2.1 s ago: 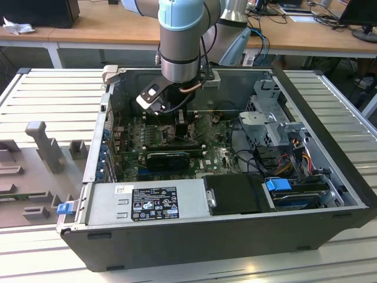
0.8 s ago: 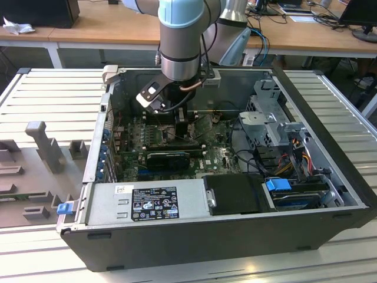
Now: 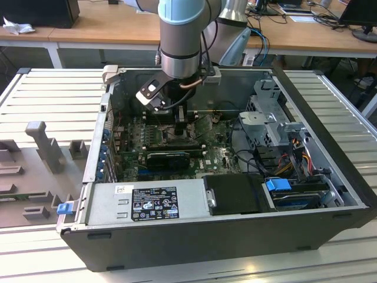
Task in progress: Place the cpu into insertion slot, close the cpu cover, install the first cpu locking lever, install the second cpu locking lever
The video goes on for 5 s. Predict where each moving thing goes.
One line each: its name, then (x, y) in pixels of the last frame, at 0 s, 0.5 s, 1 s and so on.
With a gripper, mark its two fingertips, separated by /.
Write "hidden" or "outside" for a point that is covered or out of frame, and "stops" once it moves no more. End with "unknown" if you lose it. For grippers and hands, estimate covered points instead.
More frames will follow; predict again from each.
gripper: (179, 135)/(178, 129) (178, 132)/(178, 132) (178, 131)/(178, 131) (178, 130)/(178, 130) (178, 130)/(178, 130) (179, 130)/(179, 130) (179, 128)/(179, 127) (180, 123)/(180, 123) stops

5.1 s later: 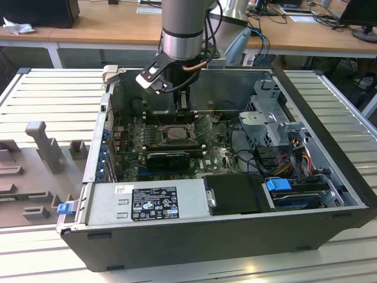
gripper: (180, 121)/(180, 121) (181, 120)/(181, 120) (181, 118)/(181, 118) (183, 118)/(183, 118) (185, 116)/(184, 116) (187, 116)/(187, 116) (191, 116)/(191, 116) (193, 116)/(193, 116) (196, 116)/(196, 116) (198, 116)/(198, 116) (200, 116)/(200, 116)

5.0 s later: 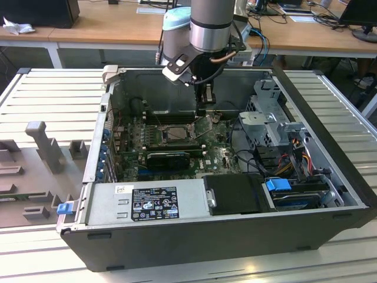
gripper: (200, 116)/(200, 116) (203, 116)/(202, 116) (206, 116)/(206, 115) (208, 115)/(208, 115) (210, 115)/(210, 115) (211, 116)/(211, 116) (212, 117)/(212, 117) (214, 118)/(214, 118) (216, 119)/(216, 119) (218, 121)/(218, 121) (218, 123)/(218, 123)

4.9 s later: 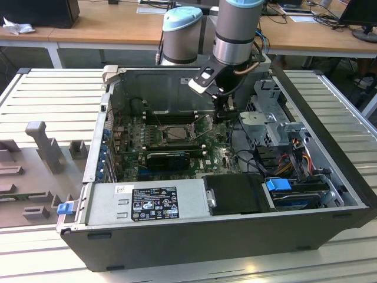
gripper: (218, 123)/(218, 122) (217, 123)/(217, 123) (216, 123)/(216, 123) (214, 123)/(214, 123) (213, 123)/(213, 123) (212, 123)/(212, 123) (211, 123)/(211, 123) (210, 123)/(210, 123) stops

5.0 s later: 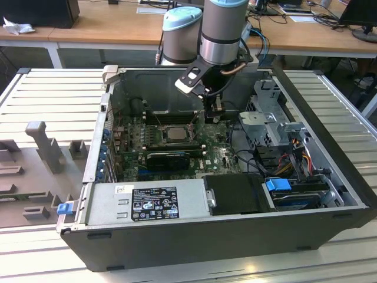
metal cpu socket cover: (197, 124) (196, 124) (196, 123) (196, 123) (195, 123) (195, 123) (194, 123) (193, 123) (192, 123) (185, 127) (178, 132)
gripper: (208, 123)/(208, 123) (207, 123)/(207, 123) (206, 123)/(206, 123) (205, 123)/(205, 123) (205, 123)/(205, 123) (204, 123)/(204, 123) (202, 123)/(202, 123) (201, 123)/(201, 123) (199, 123)/(198, 123) (195, 124)/(195, 123) (191, 126)/(191, 126)

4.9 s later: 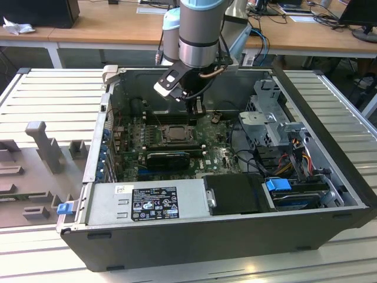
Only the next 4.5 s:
gripper: (192, 125)/(192, 125) (188, 129)/(188, 128) (183, 130)/(183, 130) (178, 130)/(178, 130) (175, 130)/(175, 130) (174, 129)/(174, 129) (174, 128)/(174, 127) (174, 127)/(174, 127) (174, 126)/(174, 126) (174, 123)/(174, 123)

